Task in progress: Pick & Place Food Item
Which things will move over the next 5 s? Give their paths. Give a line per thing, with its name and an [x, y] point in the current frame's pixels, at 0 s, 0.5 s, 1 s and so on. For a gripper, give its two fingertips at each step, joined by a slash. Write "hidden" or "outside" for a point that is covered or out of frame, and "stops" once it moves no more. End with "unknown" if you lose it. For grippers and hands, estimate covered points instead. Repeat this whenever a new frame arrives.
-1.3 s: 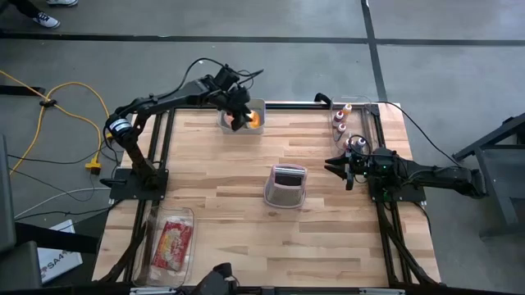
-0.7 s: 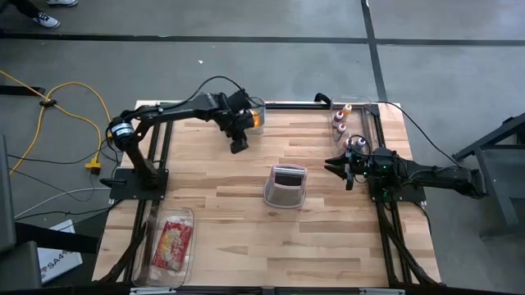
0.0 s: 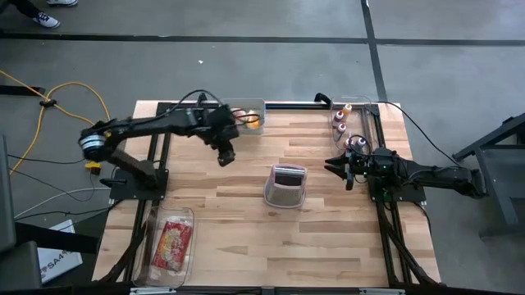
robot's left gripper: [233, 144]/[235, 152] [226, 148]/[228, 156] [222, 152]/[224, 160] [219, 151]/[221, 159] [215, 146]/[216, 155] [210, 144]/[212, 153] [210, 149]/[211, 158] [210, 152]/[211, 160] stops

